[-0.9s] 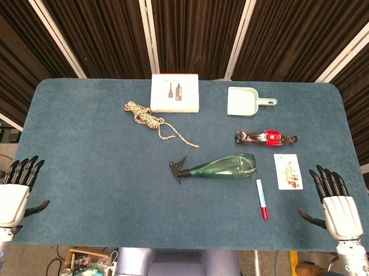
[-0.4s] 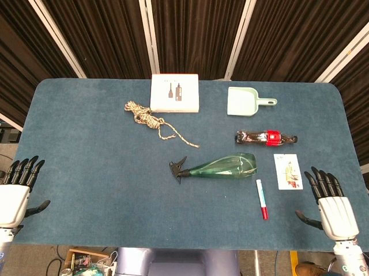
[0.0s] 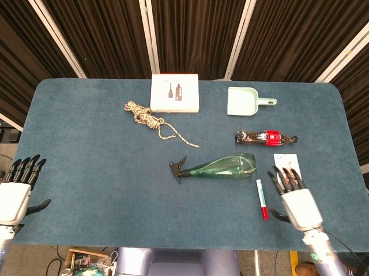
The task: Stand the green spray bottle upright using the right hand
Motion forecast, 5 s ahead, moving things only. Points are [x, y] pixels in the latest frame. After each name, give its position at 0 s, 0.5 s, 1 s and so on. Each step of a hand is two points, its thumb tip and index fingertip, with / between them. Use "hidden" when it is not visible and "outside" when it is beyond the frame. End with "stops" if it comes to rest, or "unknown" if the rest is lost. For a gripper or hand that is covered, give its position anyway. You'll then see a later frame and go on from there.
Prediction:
green spray bottle: [219, 167] [219, 167] [219, 167] [221, 167] [225, 162] [215, 158] [211, 160] [225, 164] [220, 172] [214, 169] [209, 164]
left hand: [51, 200]/[46, 159] [47, 197]/[40, 156] [43, 194]/[34, 152] [41, 191]/[32, 150] [42, 191]/[32, 150] [43, 192]/[34, 151] [46, 192]/[38, 151] [47, 191]/[39, 151] [47, 191]/[40, 151] stops
right hand: [270, 210]/[268, 172] [235, 200]/[221, 167] [213, 183]/[198, 158] [209, 179]/[199, 153] [210, 174]/[202, 151] [203, 168]/[201, 149] [200, 167]/[203, 152] [216, 167]/[220, 155] [210, 172]/[212, 167] [202, 177]/[204, 162] [199, 179]/[202, 156]

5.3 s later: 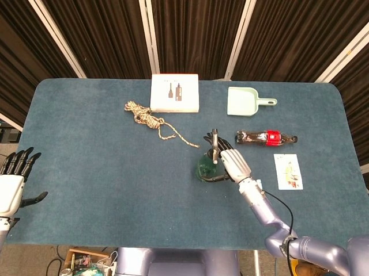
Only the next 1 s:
right hand: [202, 178]/[207, 151] [205, 180]/[210, 145] [260, 188]/[269, 150]

